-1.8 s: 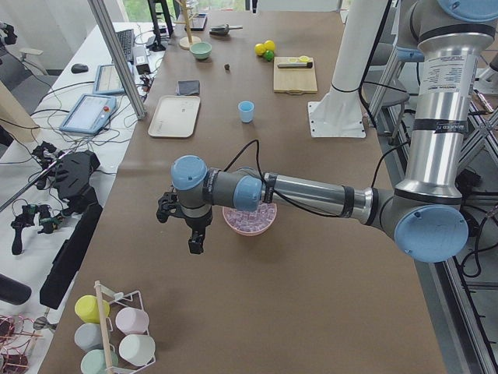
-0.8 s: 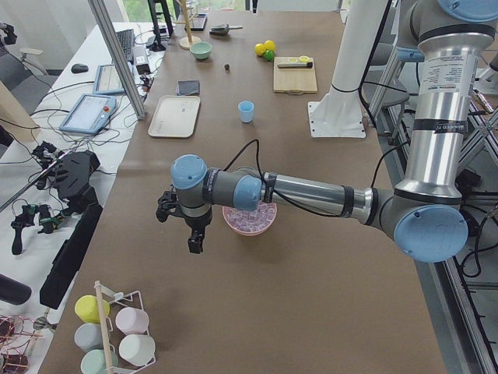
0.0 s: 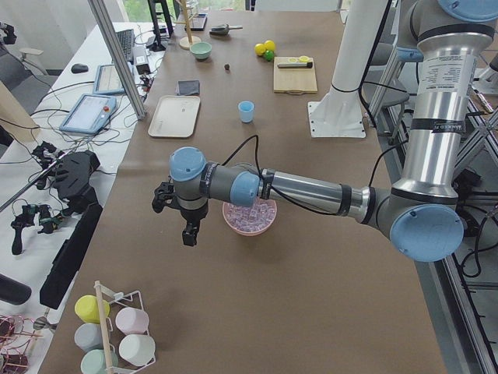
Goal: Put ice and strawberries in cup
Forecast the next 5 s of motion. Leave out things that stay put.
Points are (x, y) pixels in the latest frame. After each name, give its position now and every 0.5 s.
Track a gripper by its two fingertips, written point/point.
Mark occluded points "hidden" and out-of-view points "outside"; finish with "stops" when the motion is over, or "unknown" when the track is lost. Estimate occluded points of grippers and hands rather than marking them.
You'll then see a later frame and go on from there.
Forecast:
robot's left gripper: (193, 243)/(202, 218) (181, 233)/(194, 210) (172, 232)/(187, 211) (163, 216)/(182, 198) (169, 212)/(183, 192) (193, 212)/(204, 192) (226, 219)/(236, 198) (241, 213)/(251, 195) (248, 222)/(256, 204) (248, 214)/(252, 205) (244, 217)/(249, 207)
robot's right gripper: (253, 12)/(253, 5) (247, 8)/(249, 2) (247, 7)/(249, 2) (242, 4)/(242, 0) (235, 14)/(237, 10) (233, 27)/(235, 23) stops

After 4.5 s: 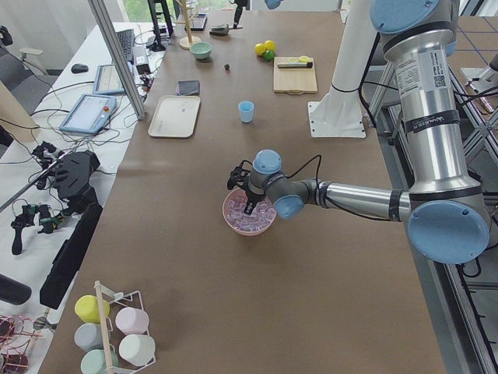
robot's left gripper: (248, 214)/(252, 205) (244, 217)/(249, 207) (245, 218)/(250, 207) (248, 221)/(253, 206) (250, 221)/(255, 206) (249, 219)/(253, 206) (250, 219)/(253, 209) (250, 216)/(253, 207) (239, 199)/(242, 189) (215, 163)/(218, 153) (218, 124)/(218, 115)

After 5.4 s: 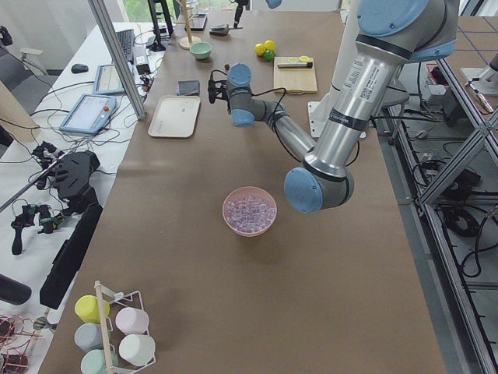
robot's left gripper: (230, 111)/(229, 102) (243, 104)/(242, 96) (245, 106)/(244, 97) (244, 107)/(243, 98) (244, 112)/(242, 95) (227, 130)/(229, 113) (222, 153)/(228, 136) (225, 182)/(233, 165) (233, 205)/(242, 188) (243, 209)/(251, 193) (248, 211)/(254, 199)

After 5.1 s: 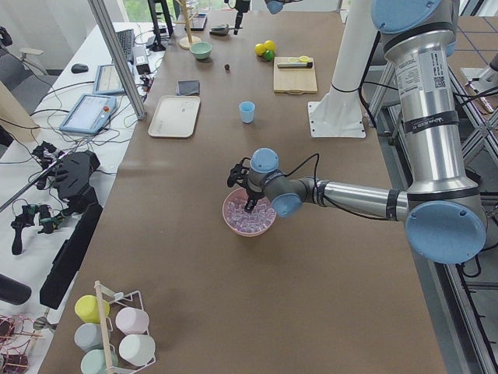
robot's left gripper: (249, 211)/(255, 199) (254, 210)/(260, 198) (256, 211)/(262, 200) (257, 212)/(262, 201) (258, 212)/(262, 203) (259, 209)/(261, 204) (258, 201)/(260, 196) (232, 175)/(234, 170) (217, 140)/(219, 134) (229, 114)/(229, 109) (240, 104)/(240, 99)

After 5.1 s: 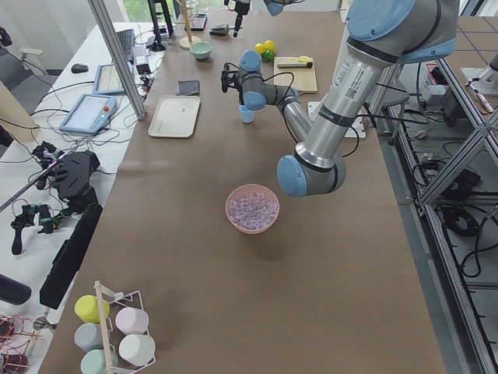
robot's left gripper: (241, 103)/(241, 98) (244, 102)/(244, 98) (242, 104)/(242, 100) (243, 109)/(243, 94) (238, 116)/(238, 100) (226, 131)/(231, 117) (204, 174)/(216, 160) (203, 240)/(218, 218) (208, 255)/(223, 232) (211, 250)/(226, 227) (209, 250)/(225, 227)
robot's right gripper: (235, 38)/(236, 32) (235, 38)/(236, 33) (234, 38)/(236, 33) (234, 39)/(236, 33) (234, 39)/(235, 33) (234, 39)/(235, 34) (234, 41)/(236, 35) (234, 41)/(236, 35) (230, 52)/(232, 45) (224, 64)/(227, 56) (225, 70)/(227, 63)

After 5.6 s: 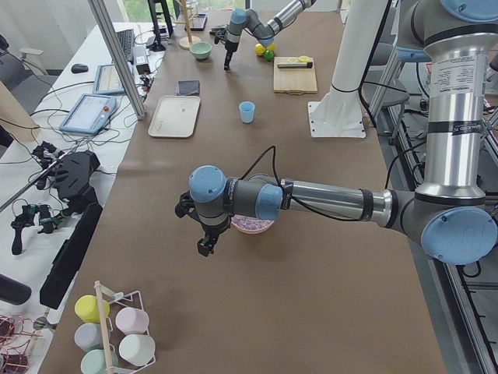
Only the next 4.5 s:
dark red strawberry: (227, 67) (227, 64) (226, 64) (233, 75) (242, 89) (244, 94) (245, 97) (246, 101) (247, 104) hidden
robot's left gripper: (211, 251)/(227, 228) (211, 251)/(227, 228) (212, 255)/(227, 231) (213, 258)/(228, 235) (218, 259)/(231, 235) (221, 262)/(234, 238) (225, 267)/(239, 243) stops
robot's right gripper: (225, 71)/(227, 65) (225, 68)/(226, 65) (224, 64)/(226, 62) (230, 80)/(231, 78) (240, 94)/(240, 91) (243, 98)/(243, 96) (243, 101)/(244, 98) (243, 104)/(243, 101) (245, 107)/(245, 104) (245, 107)/(245, 104)

